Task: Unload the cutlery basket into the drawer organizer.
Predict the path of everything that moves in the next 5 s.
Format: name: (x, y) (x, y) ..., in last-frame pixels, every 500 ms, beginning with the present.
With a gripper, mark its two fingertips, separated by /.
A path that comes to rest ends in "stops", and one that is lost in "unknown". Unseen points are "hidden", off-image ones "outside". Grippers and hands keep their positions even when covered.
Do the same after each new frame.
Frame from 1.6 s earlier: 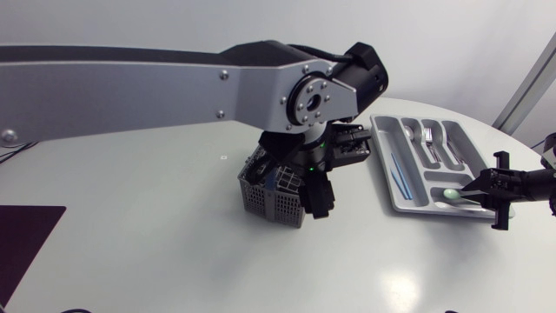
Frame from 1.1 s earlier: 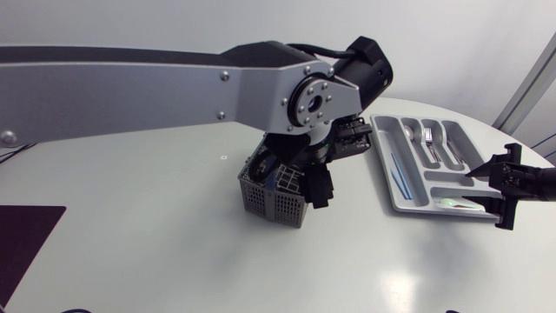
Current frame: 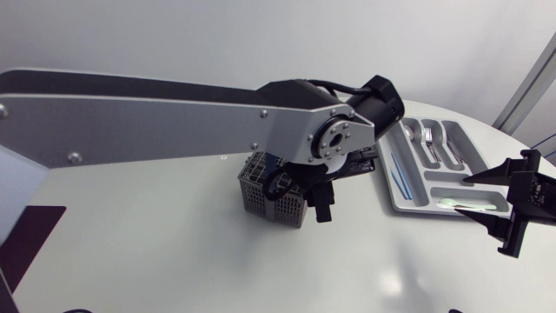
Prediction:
robot's left gripper: (307, 166)/(311, 192) (308, 175)/(309, 181) (309, 170)/(310, 175) (308, 169)/(309, 174) (310, 165)/(311, 170) (310, 158)/(311, 164) (318, 146)/(319, 152) (322, 148)/(323, 154) (320, 148)/(321, 162) (318, 128)/(320, 180) (326, 146)/(339, 199)
robot's right gripper: (452, 213)/(460, 182) (452, 214)/(461, 183) (443, 217)/(452, 185) (440, 219)/(449, 186) (438, 221)/(447, 188) (433, 219)/(442, 185) (432, 218)/(442, 183) (432, 219)/(442, 183) (429, 224)/(439, 188) (429, 225)/(438, 189) (427, 228)/(436, 191)

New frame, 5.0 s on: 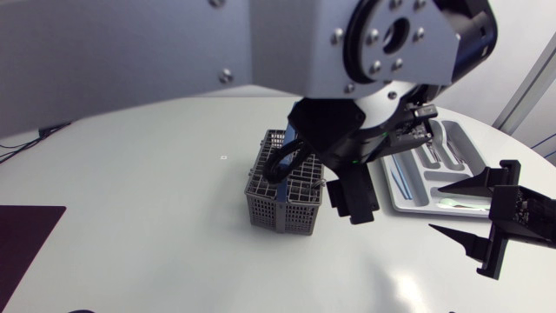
robot's left gripper: (326, 146)/(339, 199) (318, 165)/(332, 211) (314, 164)/(325, 202) (314, 176)/(320, 196) (315, 182)/(318, 191) (309, 182)/(310, 187) (311, 167)/(312, 172) (318, 152)/(319, 158) (326, 156)/(326, 162) (324, 144)/(324, 150) (321, 148)/(321, 154)

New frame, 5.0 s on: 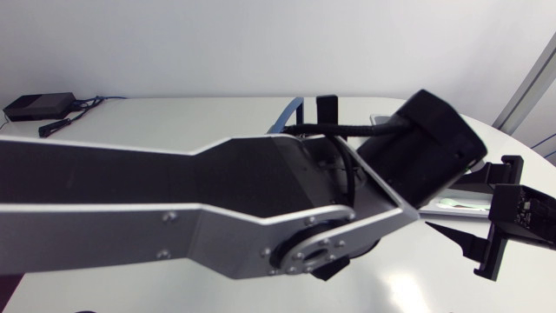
robot's left gripper: (321, 148)/(321, 154) (319, 148)/(319, 158) (318, 121)/(320, 149) (314, 121)/(318, 152) (323, 143)/(337, 172) (313, 158)/(338, 183) (310, 154)/(350, 182) (293, 159)/(335, 182) (297, 178)/(329, 189) (308, 184)/(326, 189) (314, 179)/(322, 181)
robot's right gripper: (423, 226)/(434, 186) (423, 226)/(434, 187) (415, 226)/(426, 187) (399, 209)/(413, 172) (396, 212)/(410, 174) (399, 211)/(414, 172) (401, 211)/(416, 171) (403, 212)/(419, 171) (403, 213)/(419, 172) (403, 217)/(418, 176) (404, 220)/(419, 178)

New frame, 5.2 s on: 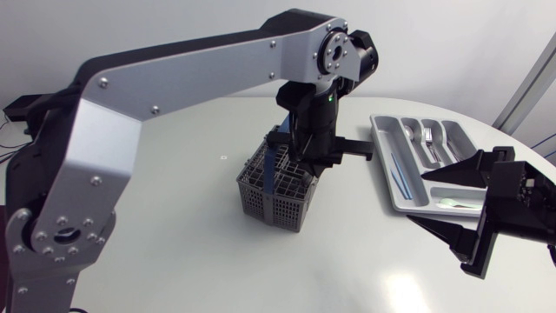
small metal spoon: hidden hidden (322, 159) (339, 182) (356, 206) (364, 216) (367, 221) (374, 215) (410, 198) (453, 187) (463, 183)
robot's left gripper: (313, 180)/(320, 181) (318, 156)/(324, 156) (328, 147)/(334, 146) (353, 150)/(359, 149) (371, 191)/(378, 193) (373, 213)/(379, 217) (379, 222)/(384, 226) (369, 192)/(375, 196) (308, 139)/(356, 156) (299, 143)/(343, 161) (304, 144)/(340, 163)
robot's right gripper: (404, 219)/(420, 178) (404, 220)/(420, 178) (404, 221)/(420, 178) (386, 228)/(399, 182) (367, 219)/(377, 176) (362, 242)/(363, 213) (361, 233)/(361, 225) (363, 232)/(363, 232) (411, 205)/(411, 205) (448, 193)/(448, 193) (462, 183)/(462, 183)

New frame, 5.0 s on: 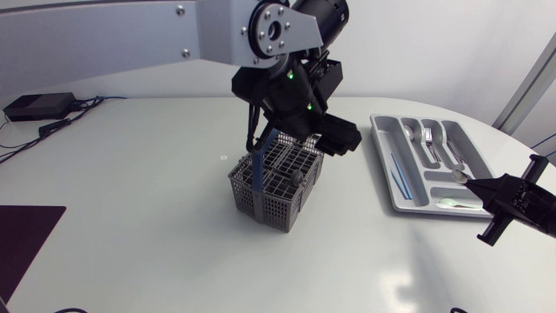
gray cutlery basket with blue handle: (279, 177) (279, 177) (279, 177) (279, 177) (279, 177) (279, 177) (279, 177) (279, 177) (280, 176) (286, 172) (292, 169)
small metal spoon: (463, 183) (459, 192) (452, 200) (455, 203) stops
robot's left gripper: (304, 144)/(340, 163) (296, 132)/(334, 153) (287, 139)/(325, 161) (274, 132)/(313, 155) (251, 143)/(288, 166) (237, 155)/(270, 178) (229, 165)/(260, 188) (229, 197)/(253, 229) (231, 201)/(252, 233) (228, 195)/(250, 226) (226, 197)/(249, 228)
robot's right gripper: (462, 183)/(462, 183) (459, 192)/(459, 192) (455, 200)/(456, 199) (453, 203)/(467, 179) (404, 198)/(420, 168) (326, 186)/(342, 165) (297, 179)/(311, 170) (291, 179)/(301, 173) (293, 180)/(294, 180) (299, 177)/(299, 177) (306, 177)/(306, 177)

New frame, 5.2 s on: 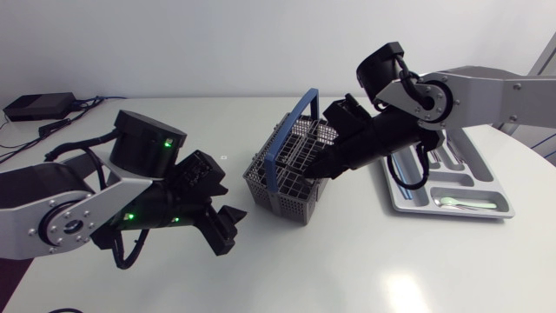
gray cutlery basket with blue handle: (293, 168) (312, 172) (311, 173) (311, 173) (311, 173) (311, 173) (311, 173) (311, 173) (311, 173) (298, 178) (290, 177)
small metal spoon: (306, 184) (324, 179) (322, 163) (387, 122) (455, 171) (472, 191) (469, 199) stops
robot's left gripper: (226, 197)/(249, 228) (233, 198)/(257, 232) (238, 199)/(262, 233) (238, 199)/(262, 234) (238, 198)/(263, 232) (238, 195)/(263, 229) (235, 193)/(261, 227) (219, 182)/(248, 206) (224, 169)/(253, 188) (210, 164)/(240, 179) (201, 155)/(230, 166)
robot's right gripper: (306, 176)/(306, 176) (320, 172)/(320, 172) (323, 147)/(323, 147) (396, 104)/(396, 104) (455, 163)/(455, 163) (468, 184)/(468, 184) (449, 190)/(462, 187) (410, 139)/(428, 135) (361, 139)/(375, 138) (340, 156)/(355, 153) (339, 171)/(354, 166)

